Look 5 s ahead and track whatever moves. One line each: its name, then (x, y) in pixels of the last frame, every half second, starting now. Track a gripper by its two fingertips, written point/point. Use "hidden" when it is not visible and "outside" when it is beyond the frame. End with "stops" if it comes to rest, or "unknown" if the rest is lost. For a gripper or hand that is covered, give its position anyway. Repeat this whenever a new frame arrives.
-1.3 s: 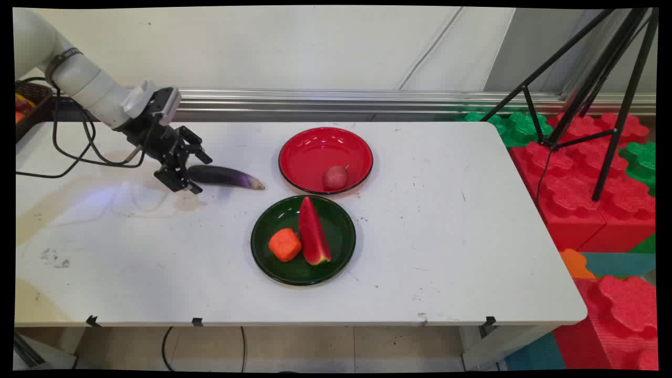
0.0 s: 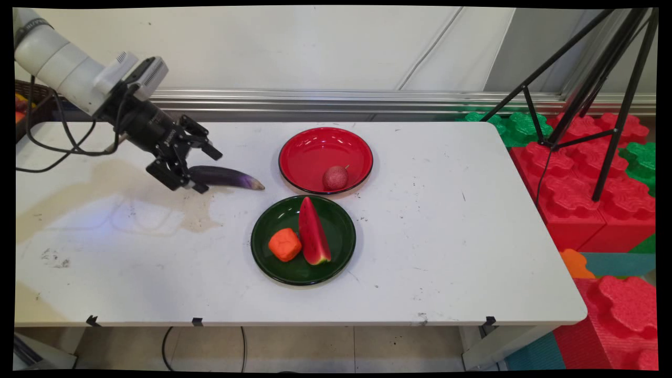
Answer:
orange carrot chunk: (285, 245) (285, 245) (285, 245) (285, 244) (285, 244) (286, 240) (279, 232) (260, 220) (241, 207) (229, 204) (218, 204)
robot gripper: (207, 190)/(220, 156) (228, 218)/(243, 183) (247, 243)/(261, 206) (264, 251)/(276, 216) (280, 258)/(290, 225) (286, 256)/(295, 224) (279, 248)/(288, 218) (260, 236)/(269, 206) (240, 224)/(251, 193) (227, 220)/(238, 190) (216, 219)/(227, 191)

